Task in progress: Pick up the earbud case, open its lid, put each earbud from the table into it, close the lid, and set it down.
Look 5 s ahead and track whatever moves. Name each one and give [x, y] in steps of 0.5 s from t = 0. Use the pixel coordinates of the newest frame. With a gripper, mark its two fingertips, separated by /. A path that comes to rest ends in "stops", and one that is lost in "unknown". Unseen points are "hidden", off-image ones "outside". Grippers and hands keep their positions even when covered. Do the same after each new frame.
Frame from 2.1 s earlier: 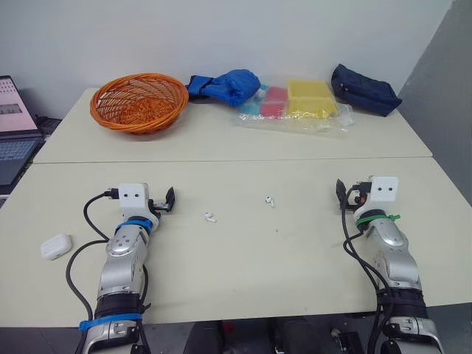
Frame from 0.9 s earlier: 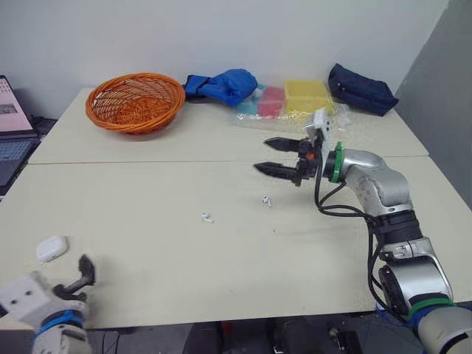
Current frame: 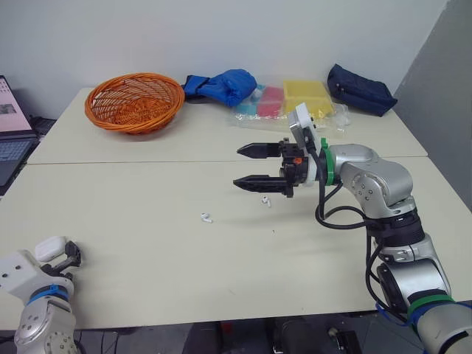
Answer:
white earbud case: [52, 249] [51, 246] [52, 242] [119, 212] [187, 182] [254, 152] [257, 155] [260, 157] [269, 154] [270, 159] [266, 168]
left gripper: [31, 254]/[71, 241] [35, 249]/[69, 237] [36, 246]/[69, 235] [110, 209]/[131, 213] [183, 172]/[193, 191] [257, 136]/[255, 168] [260, 139]/[258, 171] [263, 142]/[260, 174] [262, 142]/[258, 180] [261, 147]/[256, 184] [259, 156]/[256, 185]
right gripper: [233, 182]/[237, 151] [233, 179]/[238, 149] [233, 176]/[239, 146] [238, 172]/[245, 147] [243, 167]/[250, 148] [249, 163]/[256, 150] [249, 164]/[256, 153] [249, 164]/[257, 156] [258, 162]/[265, 152] [260, 167]/[267, 156] [258, 177]/[265, 164]

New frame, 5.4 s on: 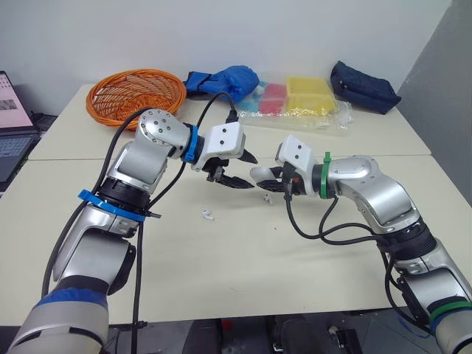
white earbud case: [263, 176] [263, 176] [260, 175] [260, 176] [258, 176] [255, 176] [255, 173] [255, 172] [255, 173] [245, 164] [211, 143]
left gripper: [258, 163]/[255, 187] [258, 167]/[255, 183] [260, 166]/[256, 183] [258, 167]/[255, 182] [254, 169]/[254, 182] [249, 170]/[253, 183] [246, 169]/[256, 179] [246, 169]/[257, 179] [245, 172]/[256, 181] [236, 163]/[247, 172] [201, 145]/[215, 150]
right gripper: [256, 184]/[263, 170] [255, 185]/[263, 171] [254, 184]/[261, 170] [253, 184]/[261, 170] [257, 184]/[265, 166] [268, 183]/[278, 155] [265, 180]/[277, 148] [259, 175]/[273, 144] [260, 169]/[275, 138] [262, 163]/[276, 134] [238, 182]/[253, 156]

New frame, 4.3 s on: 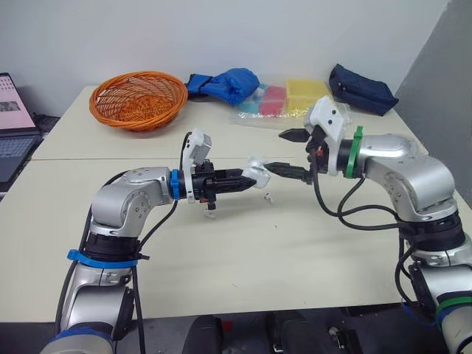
white earbud case: [256, 173] [229, 151] [184, 131] [182, 135] [180, 130] [191, 131] [214, 136] [227, 147] [221, 163] [216, 163] [215, 162]
white earbud: [209, 216] [209, 216] [209, 216] [209, 216] [207, 215] [265, 190] [329, 212] [369, 236] [375, 241] [382, 250] [383, 252]
left gripper: [246, 171]/[257, 181] [220, 152]/[231, 159] [174, 135]/[190, 138] [173, 139]/[189, 142] [171, 135]/[188, 138] [181, 136]/[197, 138] [203, 141]/[219, 145] [216, 152]/[232, 155] [212, 167]/[227, 171] [207, 167]/[223, 171] [206, 167]/[222, 170]
right gripper: [263, 165]/[278, 135] [260, 159]/[274, 133] [206, 216]/[223, 190] [196, 220]/[214, 199] [196, 220]/[204, 209] [257, 195]/[259, 186] [322, 217]/[322, 209] [362, 241]/[362, 233] [368, 246]/[368, 238] [382, 257]/[380, 231] [381, 263]/[380, 232]

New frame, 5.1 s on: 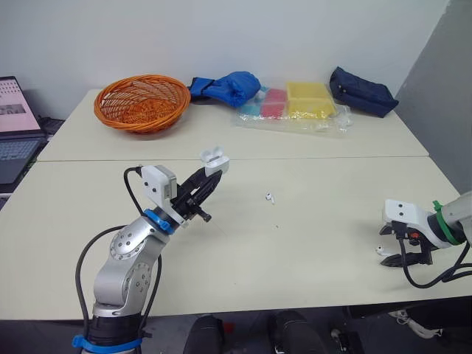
white earbud case: [215, 162] [215, 161] [215, 162] [215, 164] [224, 150] [231, 137] [231, 131] [229, 129] [230, 128] [230, 128] [226, 126]
white earbud: [383, 251] [382, 251] [382, 251] [381, 250] [277, 132] [241, 103] [227, 108] [228, 116] [229, 121] [228, 123] [224, 127]
left gripper: [206, 167]/[222, 170] [206, 166]/[222, 170] [206, 167]/[222, 170] [206, 168]/[222, 172] [215, 154]/[231, 158] [223, 142]/[238, 146] [224, 135]/[240, 139] [223, 134]/[238, 138] [223, 134]/[239, 139] [223, 134]/[238, 138] [219, 133]/[235, 136]
right gripper: [380, 263]/[379, 233] [378, 260]/[378, 242] [377, 258]/[378, 242] [378, 254]/[378, 246] [271, 136]/[277, 129] [234, 107]/[242, 101] [221, 110]/[229, 106] [221, 117]/[232, 114] [222, 121]/[232, 119] [221, 121]/[235, 118] [231, 118]/[248, 111]

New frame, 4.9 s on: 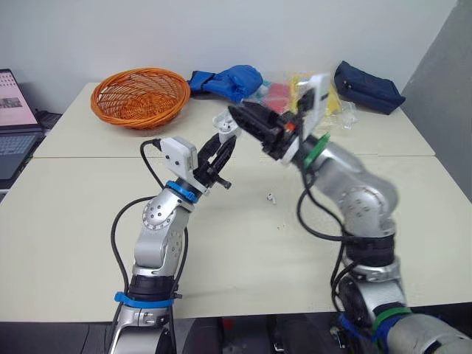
white earbud case: [227, 126] [219, 128] [215, 128] [215, 129] [217, 134] [219, 140] [219, 140] [221, 142] [222, 143] [221, 142] [225, 136]
white earbud: [226, 126] [217, 128] [212, 130] [213, 130] [215, 135] [217, 142] [217, 142] [218, 143] [219, 145] [218, 144] [222, 138]
white earbud: [269, 199] hidden hidden [271, 199] [312, 212] [374, 233] [389, 237] [395, 241] [395, 243] [379, 236] [311, 159]
left gripper: [221, 133]/[237, 136] [212, 135]/[228, 138] [206, 136]/[223, 139] [207, 136]/[224, 139] [209, 140]/[225, 143] [211, 146]/[227, 150] [210, 146]/[226, 150] [212, 147]/[228, 151] [213, 149]/[229, 153] [212, 148]/[229, 152] [216, 142]/[232, 146]
right gripper: [228, 108]/[243, 102] [245, 160]/[269, 149] [257, 194]/[280, 183] [264, 201]/[274, 194] [306, 217]/[312, 209] [370, 239]/[370, 230] [383, 246]/[382, 229] [390, 251]/[387, 231] [391, 250]/[389, 236] [377, 242]/[377, 232] [307, 163]/[313, 155]

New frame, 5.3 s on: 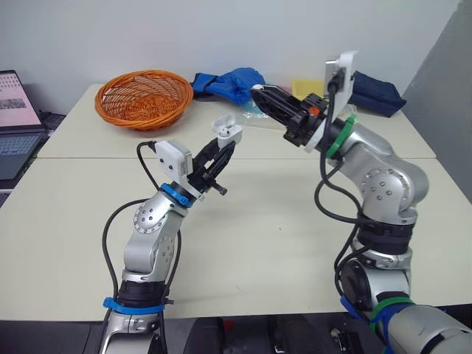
white earbud case: [228, 131] [232, 130] [232, 131] [235, 133] [234, 133] [233, 132] [233, 133] [238, 132] [247, 133] [257, 137] [260, 143]
white earbud: [225, 133] [229, 131] [229, 133] [232, 136] [231, 135] [230, 135] [230, 135] [235, 133] [243, 135] [253, 138] hidden
white earbud: [257, 88] [242, 103] [241, 117] [244, 123] [244, 123] [243, 126] [240, 130] [245, 129] [255, 131] [266, 134] hidden
left gripper: [220, 137]/[236, 142] [223, 136]/[240, 141] [224, 138]/[240, 142] [226, 141]/[243, 145] [226, 141]/[243, 145] [226, 140]/[242, 144] [225, 140]/[241, 145] [229, 138]/[245, 144] [237, 139]/[254, 146] [247, 142]/[264, 149] [249, 144]/[264, 151]
right gripper: [251, 91]/[262, 86] [236, 105]/[246, 100] [235, 119]/[246, 114] [237, 125]/[247, 118] [237, 124]/[247, 118] [237, 127]/[245, 119] [238, 132]/[246, 124] [263, 115]/[270, 107] [270, 111]/[276, 103] [259, 119]/[264, 114] [252, 125]/[256, 119]

